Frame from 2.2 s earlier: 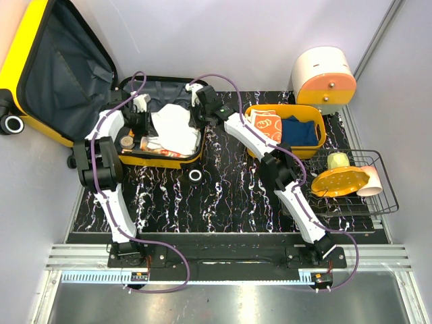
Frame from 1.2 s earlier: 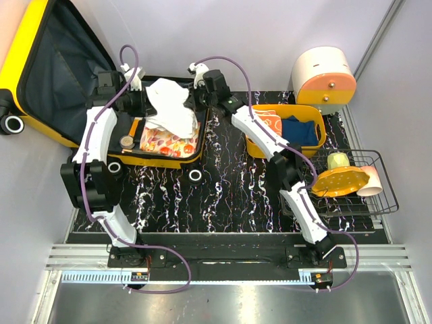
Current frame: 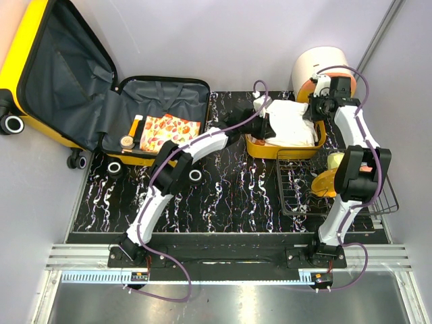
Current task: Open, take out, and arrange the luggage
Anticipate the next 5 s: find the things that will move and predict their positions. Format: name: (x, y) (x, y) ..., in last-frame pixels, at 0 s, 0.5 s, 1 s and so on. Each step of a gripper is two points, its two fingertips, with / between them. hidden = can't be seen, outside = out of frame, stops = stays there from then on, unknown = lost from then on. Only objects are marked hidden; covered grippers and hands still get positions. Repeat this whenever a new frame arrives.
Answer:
robot's left gripper: (274, 133)/(275, 133) (264, 129)/(276, 134) (190, 100)/(204, 104) (183, 118)/(196, 119) (184, 117)/(196, 119) (181, 119)/(194, 121) (173, 123)/(186, 125) (148, 130)/(163, 130) (180, 138)/(191, 140) (187, 143)/(200, 145) (191, 144)/(191, 144)
robot's right gripper: (307, 117)/(307, 117) (310, 125)/(315, 124) (305, 107)/(317, 103) (280, 120)/(290, 115) (286, 125)/(293, 121) (292, 124)/(292, 124) (289, 142)/(291, 140) (277, 110)/(293, 102) (242, 90)/(255, 88) (238, 94)/(252, 94) (239, 96)/(252, 97)

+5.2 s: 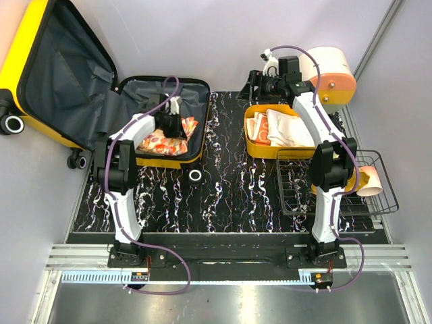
orange floral cloth: (167, 135) (165, 133) (164, 132) (164, 132) (164, 133) (165, 133) (164, 133) (165, 132) (163, 125) (167, 122) (173, 123)
robot's left gripper: (186, 138)/(186, 138) (184, 132)/(184, 132) (182, 131)/(182, 131) (182, 130)/(182, 130) (183, 131)/(183, 131) (157, 128)/(171, 127) (136, 141)/(148, 138) (147, 140)/(147, 140) (141, 124)/(141, 124) (148, 122)/(148, 122) (150, 136)/(163, 132)
robot's right gripper: (235, 98)/(247, 99) (210, 107)/(221, 108) (180, 124)/(194, 128) (181, 120)/(195, 126) (177, 122)/(188, 127) (184, 130)/(184, 130) (183, 128)/(183, 128) (183, 127)/(183, 127) (180, 120)/(180, 120) (182, 116)/(182, 116) (188, 115)/(188, 115)

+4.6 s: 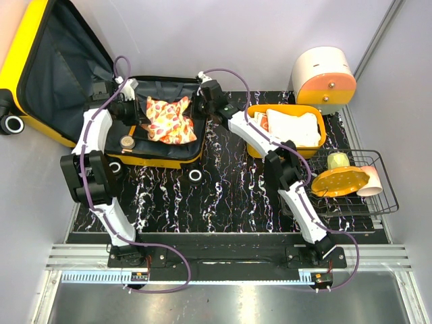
orange floral cloth: (168, 122) (175, 123) (177, 123) (180, 122) (185, 108) (226, 99) (270, 115) (285, 121) stops
robot's left gripper: (150, 123)/(150, 123) (148, 139)/(162, 134) (156, 144)/(166, 139) (168, 137)/(168, 137) (168, 120)/(168, 120) (206, 108)/(206, 108) (260, 133)/(260, 133) (249, 131)/(259, 134) (194, 112)/(206, 115) (193, 123)/(204, 125) (190, 123)/(202, 125)
robot's right gripper: (184, 114)/(184, 114) (189, 115)/(189, 115) (191, 115)/(191, 115) (191, 114)/(191, 114) (195, 105)/(195, 105) (241, 87)/(241, 87) (294, 108)/(294, 108) (311, 114)/(313, 114) (301, 111)/(317, 112) (288, 118)/(300, 125) (287, 119)/(288, 120)

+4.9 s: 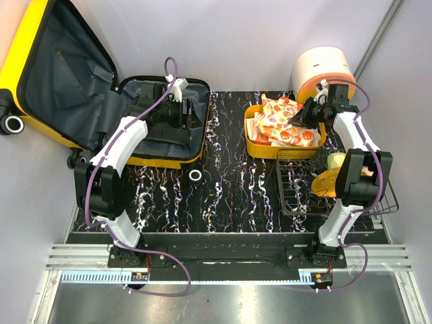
black flat pouch: (163, 130) (163, 130) (163, 130) (163, 130) (163, 130) (163, 130) (162, 127) (162, 124) (172, 102) (201, 111) (217, 123)
robot's left gripper: (190, 123)/(202, 125) (186, 123)/(198, 125) (152, 125)/(165, 124) (146, 129)/(159, 131) (152, 129)/(164, 131) (155, 133)/(162, 145) (167, 133)/(168, 141) (169, 136)/(169, 136) (172, 99)/(172, 100) (194, 111)/(194, 111) (205, 121)/(205, 121)
robot's right gripper: (288, 122)/(289, 123) (262, 95)/(271, 98) (272, 94)/(289, 96) (263, 112)/(275, 113) (260, 129)/(274, 129) (262, 119)/(279, 116) (263, 119)/(280, 116) (263, 118)/(280, 115) (259, 106)/(275, 101) (242, 112)/(248, 98) (230, 121)/(232, 107)

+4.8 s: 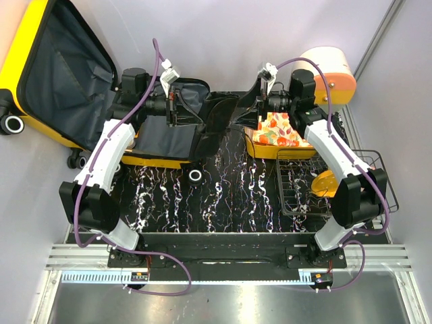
white folded towel: hidden hidden (293, 130) (293, 130) (293, 130) (293, 130) hidden hidden hidden (347, 129) (347, 129)
orange floral cloth: (286, 125) (286, 125) (286, 125) (286, 125) (286, 125) (286, 125) (286, 125) (286, 125) (293, 125) (328, 123) (340, 123)
black flat pouch: (214, 126) (223, 116) (254, 109) (281, 115) (286, 122) (286, 123) (286, 125) (286, 125) (292, 125) (327, 125) (339, 125)
yellow plastic basket: (285, 131) (285, 131) (285, 131) (285, 131) (285, 131) (285, 131) (285, 131) (285, 131) (292, 132) (327, 131) (339, 130)
orange and cream patterned towel: (265, 127) (265, 127) (265, 127) (265, 127) (265, 127) (265, 127) (265, 127) (265, 127) (272, 128) (306, 128) (318, 128)
robot's left gripper: (203, 120)/(203, 120) (206, 117)/(206, 120) (197, 102)/(206, 112) (196, 103)/(206, 113) (195, 108)/(205, 119) (186, 108)/(197, 118) (179, 114)/(191, 122) (175, 115)/(188, 124) stops
robot's right gripper: (232, 122)/(234, 106) (233, 112)/(233, 112) (283, 101)/(283, 101) (303, 116)/(304, 117) (309, 113)/(322, 126) (280, 115)/(296, 116) (271, 111)/(287, 105) (224, 120)/(237, 110) (232, 134)/(240, 119) (269, 144)/(277, 130) (276, 116)/(289, 105)

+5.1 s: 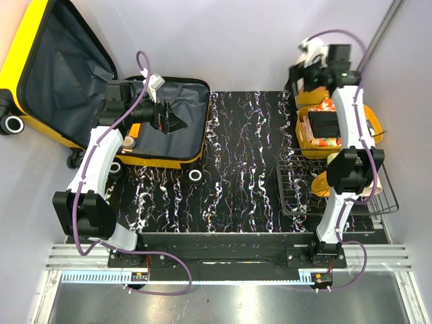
round pastel drawer cabinet: (323, 80) (323, 80) (323, 80) (294, 82) (283, 82) (271, 83) (255, 84) stops
robot's left gripper: (175, 117)/(187, 124) (174, 117)/(187, 124) (173, 117)/(186, 125) (173, 118)/(186, 125) (171, 117)/(185, 124) (149, 115)/(166, 118) (135, 117)/(155, 117) (128, 110)/(149, 112) (129, 105)/(150, 109) (137, 116)/(156, 117) (137, 119)/(156, 121)
robot's right gripper: (285, 88)/(303, 80) (336, 53)/(354, 62) (336, 59)/(348, 70) (303, 62)/(314, 71) (299, 68)/(312, 77) (290, 71)/(302, 79) (270, 70)/(282, 76) (269, 73)/(285, 70) (249, 96)/(266, 90) (246, 120)/(258, 126) (251, 117)/(258, 123)

